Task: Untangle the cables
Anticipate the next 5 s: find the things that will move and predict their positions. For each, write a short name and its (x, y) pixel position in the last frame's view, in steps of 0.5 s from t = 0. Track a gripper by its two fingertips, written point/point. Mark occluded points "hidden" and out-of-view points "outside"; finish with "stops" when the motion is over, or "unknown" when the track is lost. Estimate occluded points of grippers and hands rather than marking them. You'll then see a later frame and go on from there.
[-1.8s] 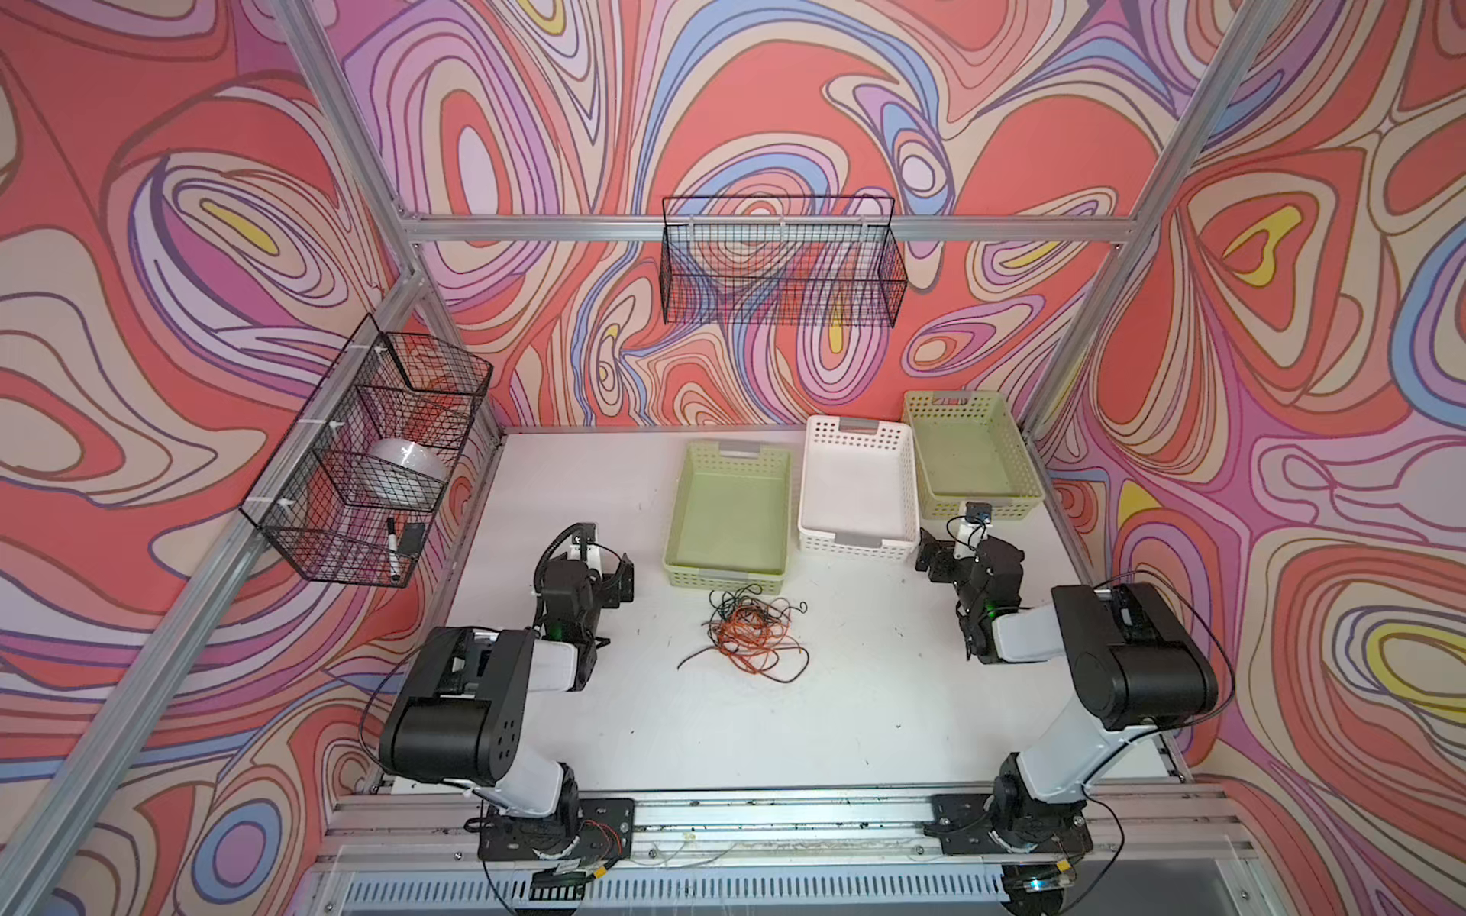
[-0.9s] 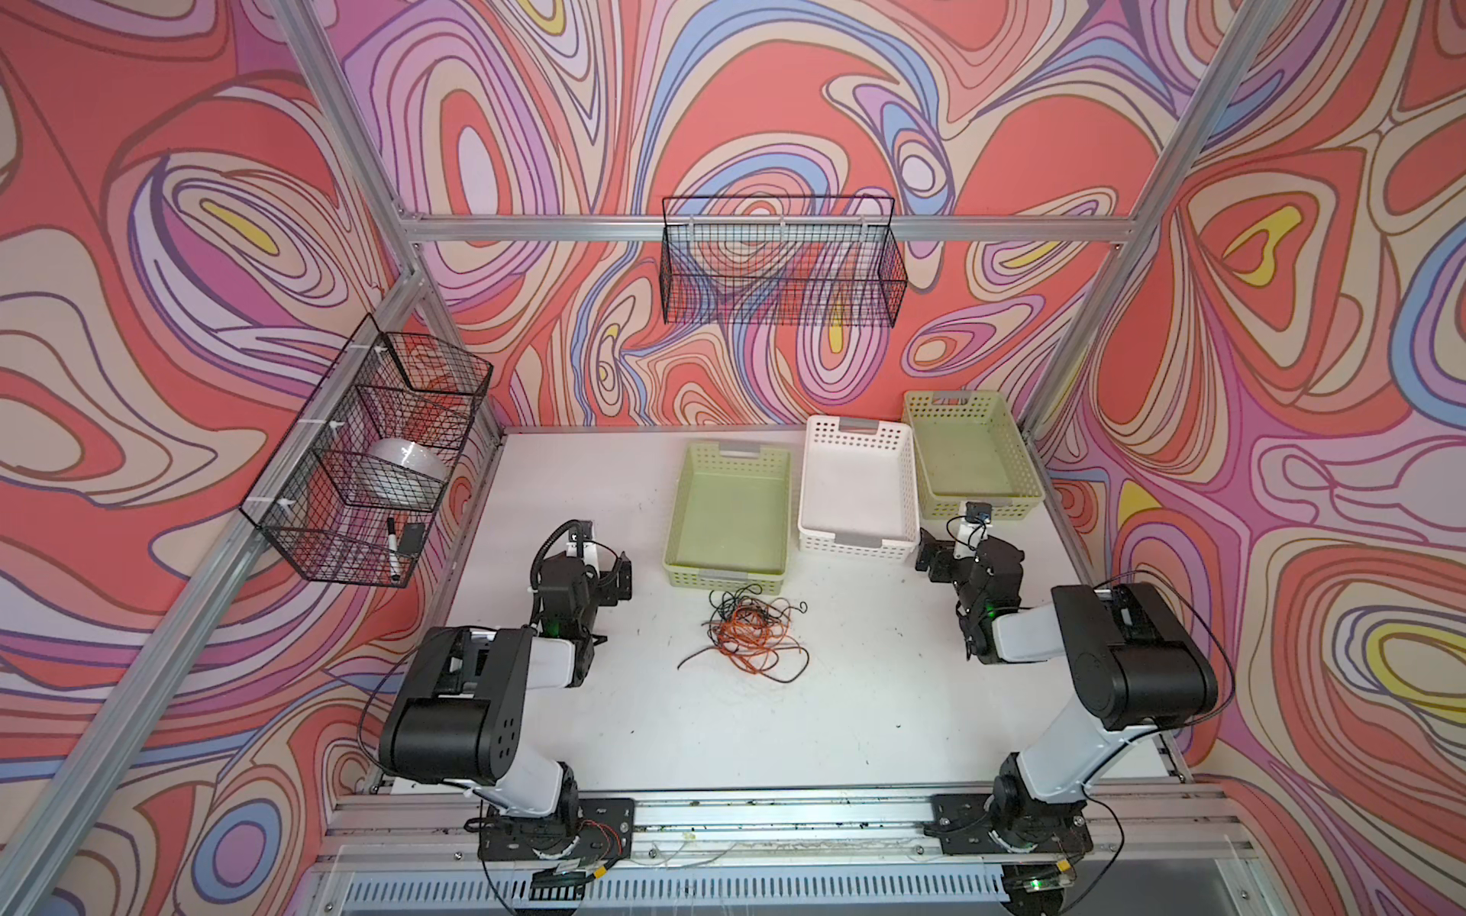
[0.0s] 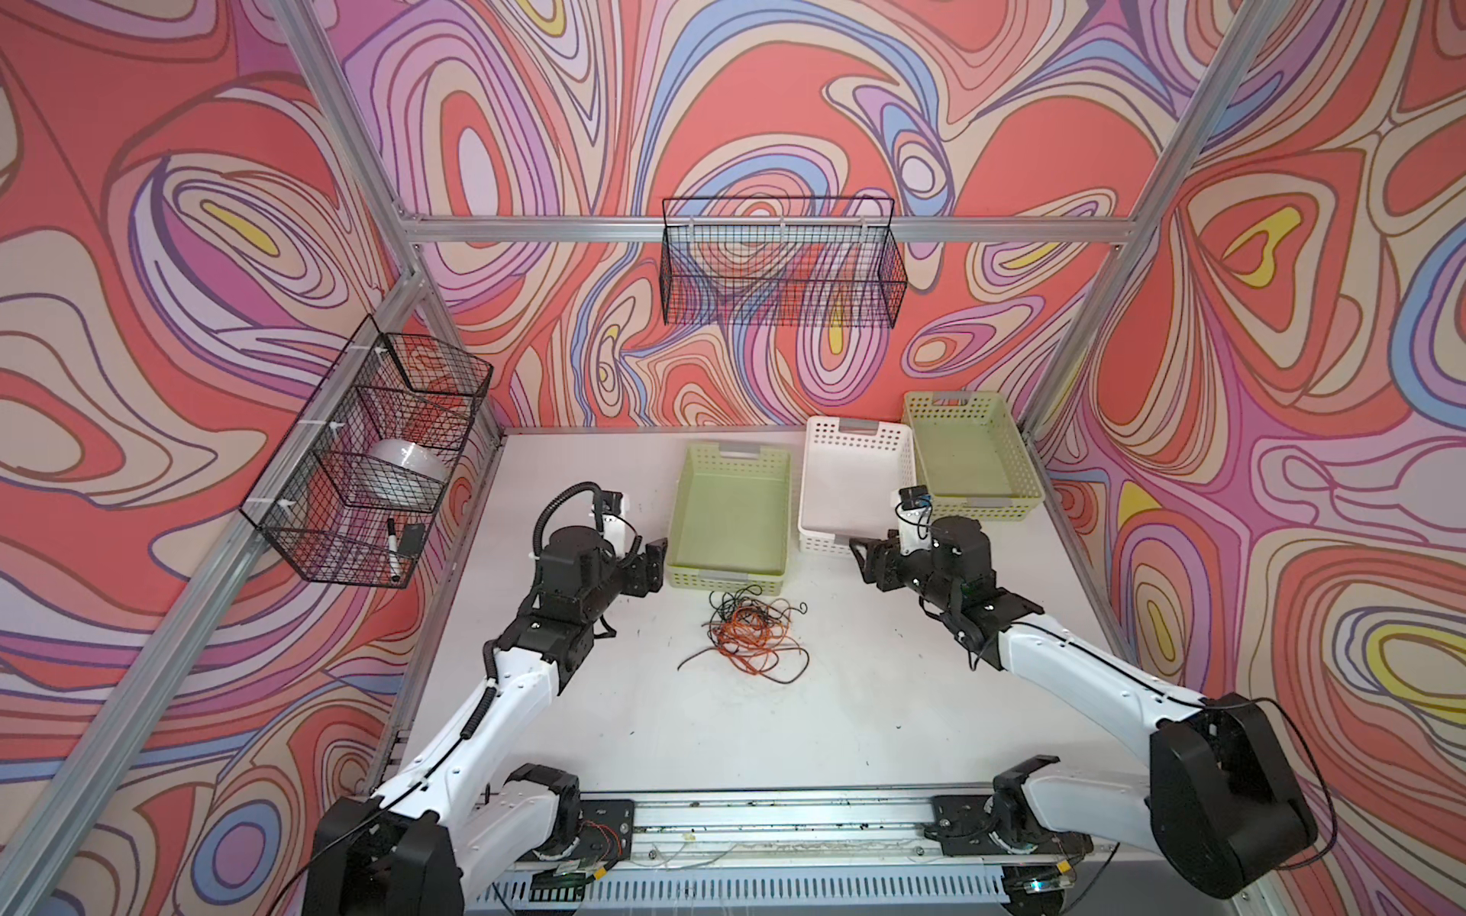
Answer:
thin black cable: (754, 609) (754, 609) (754, 609) (757, 606) (766, 594) (777, 578) (783, 568) (790, 567) (794, 563) (791, 560) (796, 541)
thin black cable: (738, 609) (738, 609) (738, 609) (742, 609) (758, 600) (772, 583) (781, 575) stops
orange cable: (749, 637) (749, 637) (749, 637) (751, 635) (765, 625) (777, 605) (783, 593) (792, 597) stops
red cable: (751, 646) (751, 646) (751, 646) (754, 647) (764, 638) (778, 622) (790, 614) (799, 614) stops
robot's left gripper: (619, 534)/(665, 541) (692, 588)/(730, 604) (723, 568)/(759, 583) (734, 551)/(771, 572) (749, 558)/(783, 588) (773, 530)/(797, 550) (797, 532)/(798, 532) (814, 524)/(814, 524) (822, 482)/(822, 482) (823, 482)/(823, 482) (839, 440)/(839, 441)
robot's right gripper: (852, 540)/(888, 534) (804, 606)/(831, 604) (788, 599)/(801, 598) (795, 593)/(795, 593) (787, 542)/(787, 542) (783, 540)/(783, 540) (799, 537)/(823, 524) (799, 552)/(808, 549) (805, 591)/(810, 590) (801, 552)/(826, 539) (775, 549)/(786, 545)

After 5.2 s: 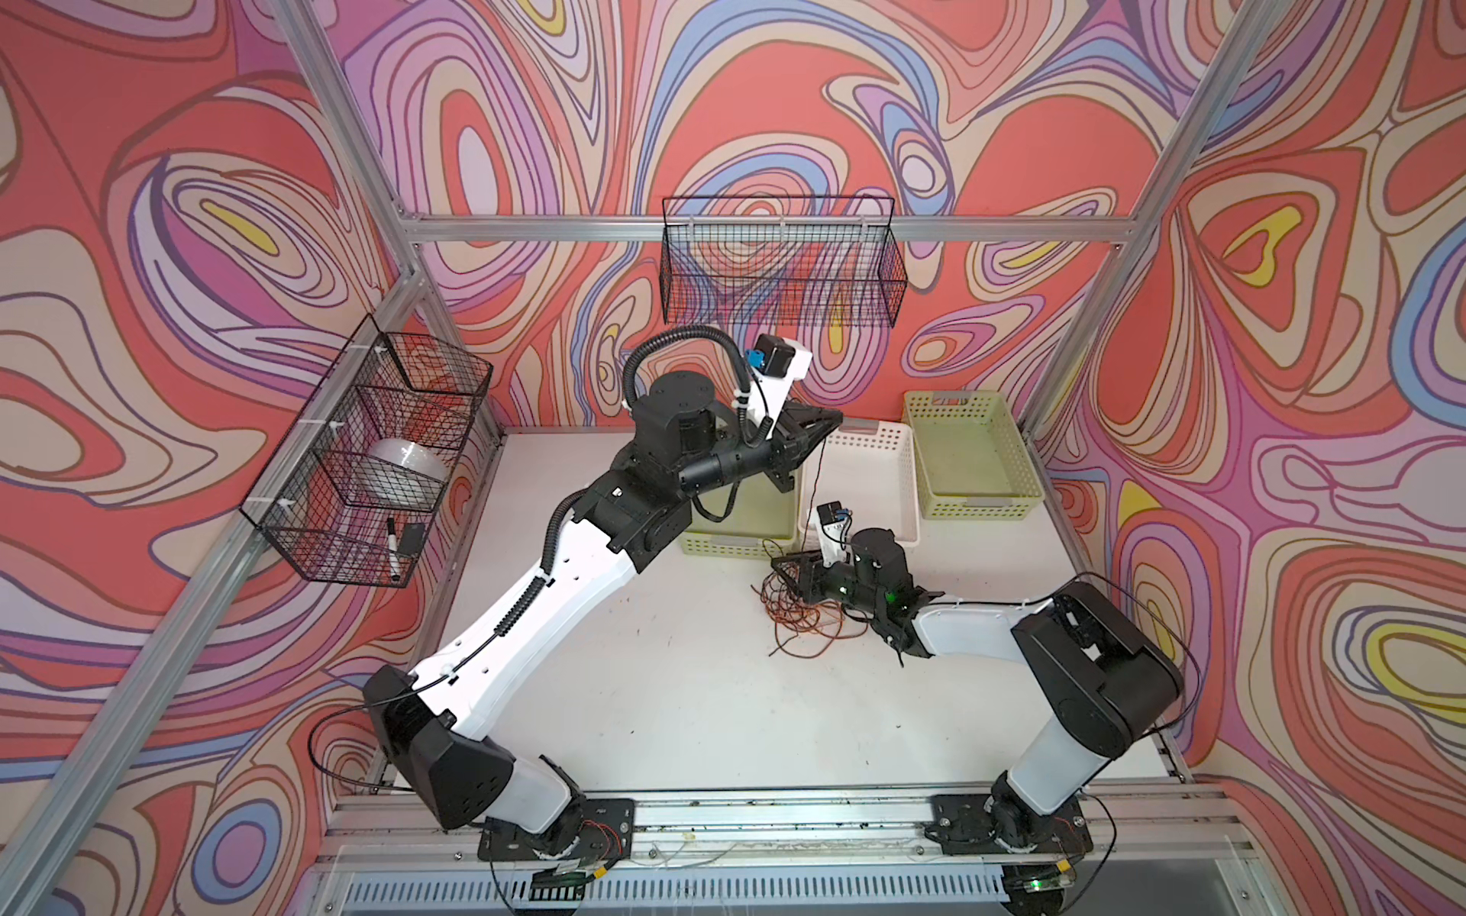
thin black cable: (799, 529) (797, 492) (751, 527) (763, 561) (767, 570) (767, 570) (767, 570) (767, 571) (767, 572) (758, 514) (731, 454)
thin black cable: (788, 584) (793, 595) (813, 593) (830, 595) (832, 594) (832, 589) (832, 592) (825, 585) (809, 563) stops
orange cable: (799, 609) (809, 621) (825, 618) (848, 622) (852, 621) (850, 617) (850, 620) (841, 613) (818, 587) stops
red cable: (804, 621) (809, 627) (829, 627) (850, 631) (854, 630) (852, 627) (852, 632) (843, 624) (820, 598) stops
robot's left gripper: (841, 416)/(842, 417) (801, 347)/(802, 348) (687, 453)/(688, 453) (651, 544)/(692, 548) (726, 532)/(760, 561) (781, 539)/(800, 561) (805, 540)/(819, 555) (818, 535)/(818, 536) (802, 508)/(803, 508) (752, 452)/(753, 452) (720, 346)/(720, 346)
robot's right gripper: (773, 562)/(785, 559) (778, 587)/(791, 584) (802, 579)/(804, 578) (821, 582)/(823, 582) (821, 584)/(822, 584) (820, 581)/(821, 580) (819, 582)/(820, 581) (819, 592)/(835, 588) (816, 590)/(818, 589) (827, 608)/(828, 608) (828, 608)/(828, 608)

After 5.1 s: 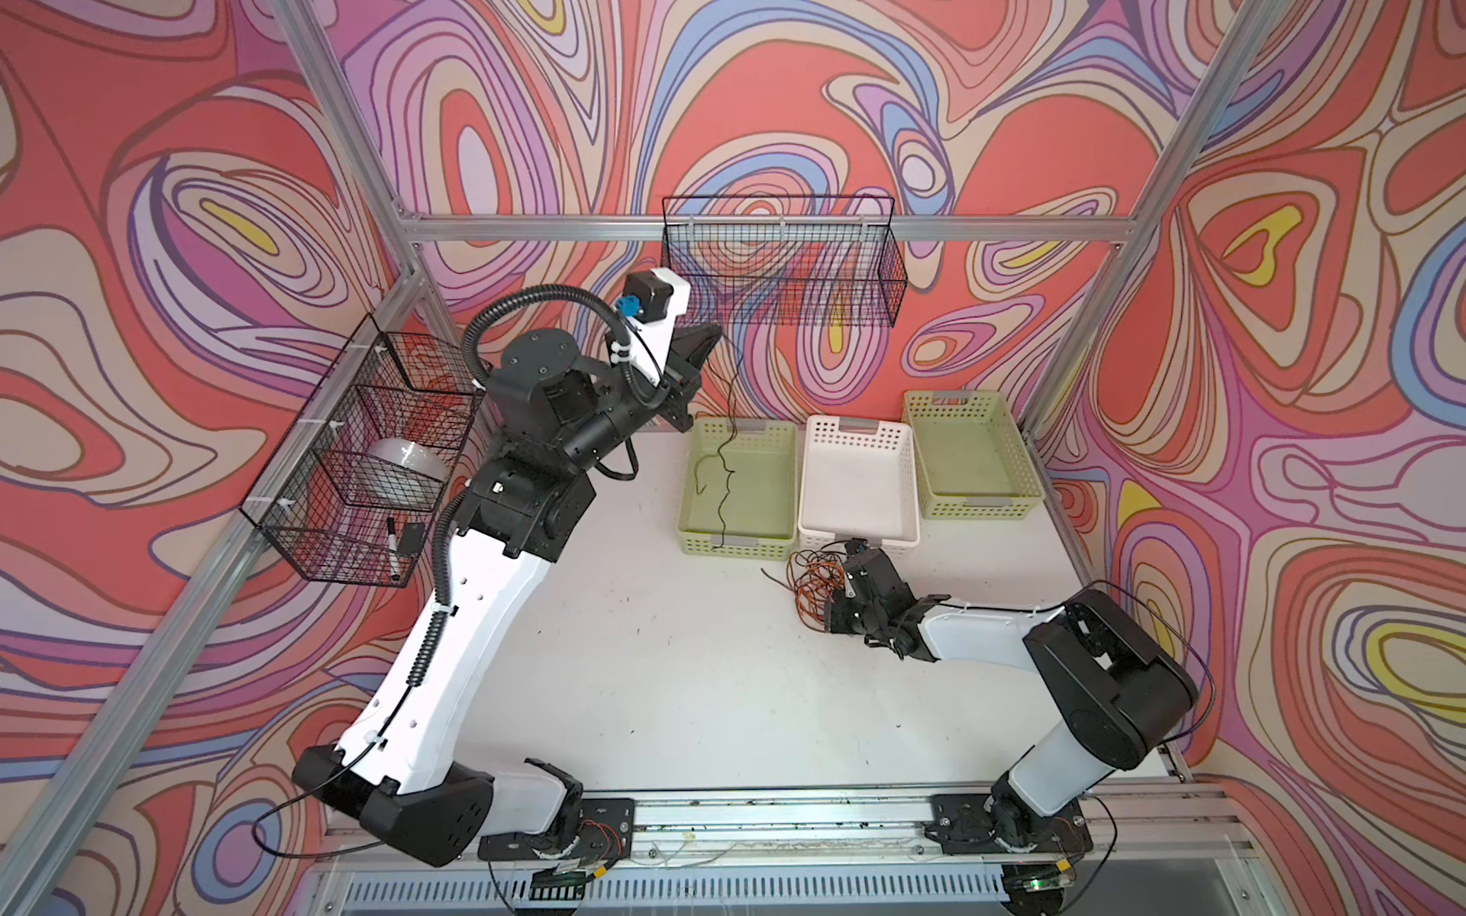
thin black cable: (726, 447) (751, 436) (736, 460) (740, 492) (749, 504) stops
orange cable: (820, 598) (822, 601) (824, 604) (826, 608) (828, 612) (829, 614) (827, 620) (825, 625) (820, 627) stops
red cable: (818, 595) (818, 601) (819, 606) (823, 611) (826, 615) (827, 617) (826, 621) (825, 626) (820, 627) stops
robot's left gripper: (718, 330)/(719, 330) (738, 320)/(739, 321) (730, 375)/(730, 375) (716, 431)/(744, 438) (708, 454)/(741, 470) (716, 514)/(744, 529) (732, 530)/(757, 543) (768, 547)/(787, 556) (783, 555)/(798, 561) (796, 552)/(797, 552) (806, 524)/(807, 525)
robot's right gripper: (828, 608)/(828, 608) (830, 618)/(831, 618) (833, 616)/(839, 615) (825, 602)/(844, 599) (822, 589)/(841, 585) (802, 564)/(835, 556) (809, 596)/(814, 595) (808, 595)/(808, 595) (800, 591)/(800, 591) (798, 590)/(801, 589) (800, 590)/(824, 577)

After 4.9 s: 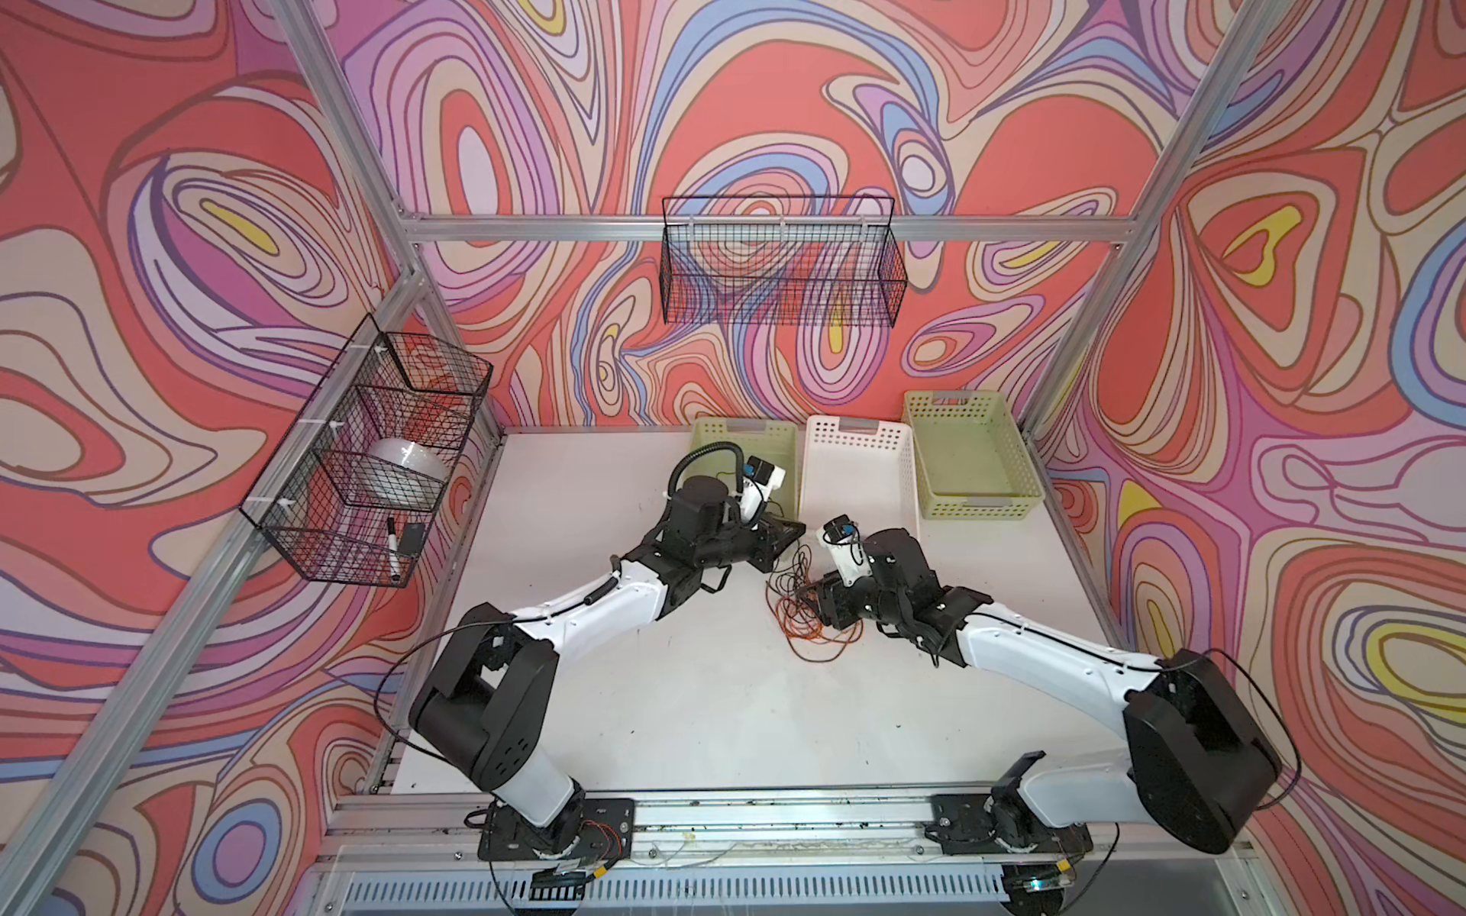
thin black cable: (793, 575) (801, 560) (807, 540) (801, 501) (777, 496) (775, 532) (778, 575) (784, 583) (790, 582) (790, 582) (790, 556)
robot's left gripper: (804, 529)/(804, 529) (816, 508)/(817, 509) (825, 456)/(826, 457) (803, 386)/(804, 387) (735, 365)/(735, 365) (673, 471)/(674, 471) (658, 523)/(688, 526) (715, 531)/(742, 552) (775, 577)/(794, 599) (795, 583)/(795, 584) (774, 532)/(775, 533)
robot's right gripper: (799, 593)/(823, 580) (791, 557)/(815, 543) (783, 577)/(799, 571) (788, 597)/(802, 594) (807, 607)/(818, 605) (817, 590)/(817, 590) (825, 585)/(825, 585) stops

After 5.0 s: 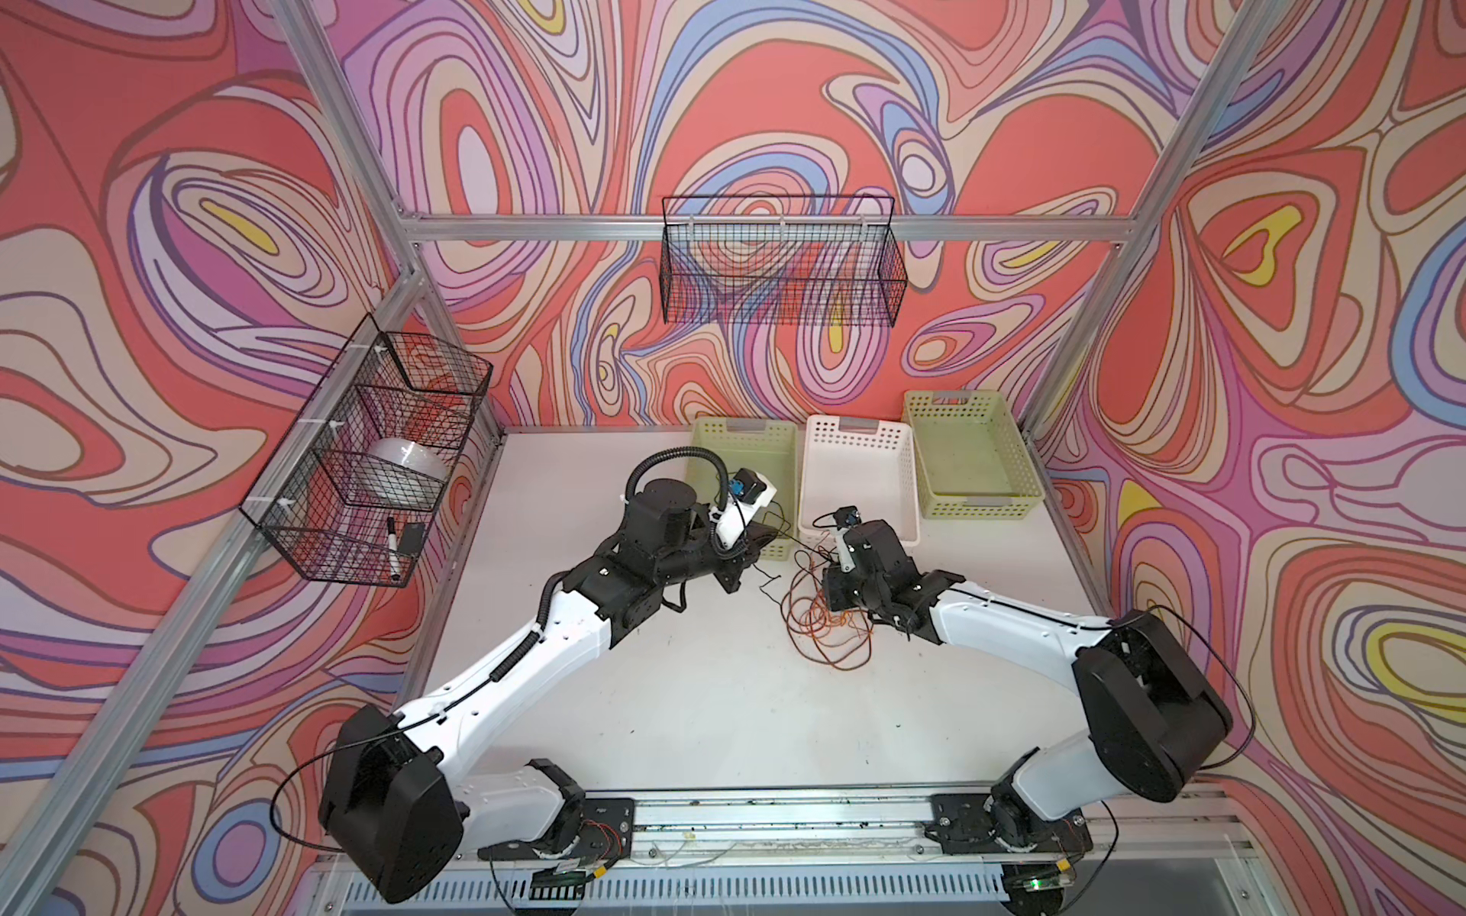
thin black cable: (790, 556) (766, 517) (743, 478) (722, 444) (740, 414) (756, 414) (746, 452) (738, 489) (734, 510) stops
robot's left gripper: (774, 532)/(775, 533) (753, 447)/(754, 448) (715, 384)/(716, 384) (711, 306)/(712, 306) (718, 292)/(719, 293) (730, 282)/(731, 282) (736, 379)/(736, 380) (732, 445)/(739, 447) (705, 448)/(747, 463) (708, 480)/(748, 501) (764, 537)/(794, 562)
robot's right gripper: (826, 576)/(830, 575) (822, 604)/(832, 602) (814, 606)/(831, 603) (812, 611)/(832, 608) (810, 595)/(833, 591) (818, 582)/(843, 578) (826, 567)/(851, 564) (826, 583)/(847, 582) (820, 600)/(828, 599) (799, 620)/(811, 615) (820, 583)/(837, 579)

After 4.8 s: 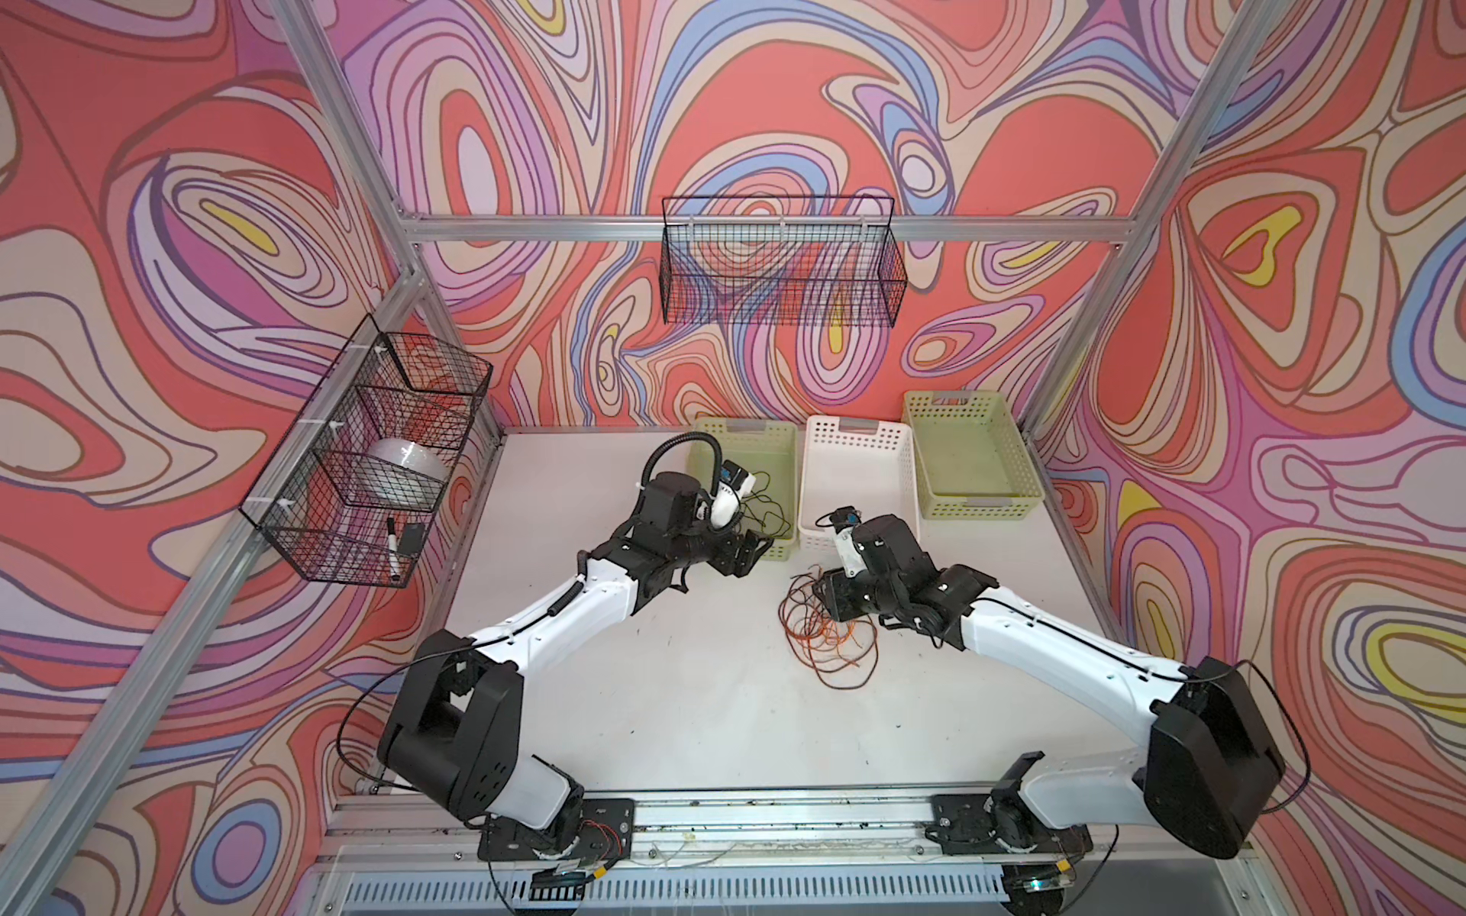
orange cable: (832, 630) (832, 627) (827, 621) (821, 615) (814, 608) (807, 600) (801, 589) (798, 579) (799, 568) stops
red cable: (827, 632) (829, 632) (825, 629) (819, 626) (813, 623) (807, 620) (799, 619) (794, 618) (789, 616) stops
robot's left gripper: (739, 518)/(772, 541) (785, 564)/(811, 588) (759, 557)/(787, 579) (759, 541)/(787, 567) (791, 547)/(820, 577) (822, 541)/(823, 541) (820, 523)/(820, 524) (830, 524)/(831, 525) (839, 490)/(840, 491) (844, 447)/(845, 448) (837, 467)/(837, 467)
robot's right gripper: (814, 588)/(832, 583) (831, 580)/(847, 578) (822, 609)/(822, 609) (800, 550)/(800, 550) (798, 526)/(798, 526) (801, 525)/(804, 524) (828, 553)/(850, 546) (801, 560)/(820, 552) (798, 577)/(807, 575) (801, 591)/(818, 588) (820, 577)/(841, 568)

